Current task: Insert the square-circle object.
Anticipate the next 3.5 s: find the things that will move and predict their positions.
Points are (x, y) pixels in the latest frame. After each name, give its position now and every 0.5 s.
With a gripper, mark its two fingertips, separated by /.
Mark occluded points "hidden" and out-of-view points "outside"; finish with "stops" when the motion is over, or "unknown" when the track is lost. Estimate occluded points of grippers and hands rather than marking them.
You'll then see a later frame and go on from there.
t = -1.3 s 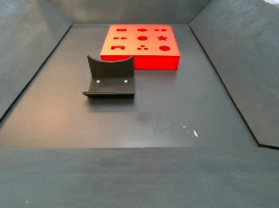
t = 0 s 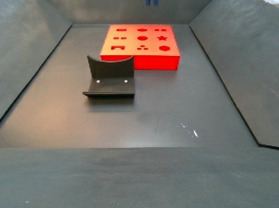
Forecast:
blue two-pronged square-circle peg: (152, 1) (156, 5) (160, 9) (161, 12) (163, 16) (163, 20) (163, 25) (163, 26)
robot gripper: outside outside (153, 3)/(168, 2) (154, 8)/(169, 8) (156, 13)/(170, 13) (156, 18)/(170, 17) (156, 22)/(170, 22) (156, 23)/(170, 23)

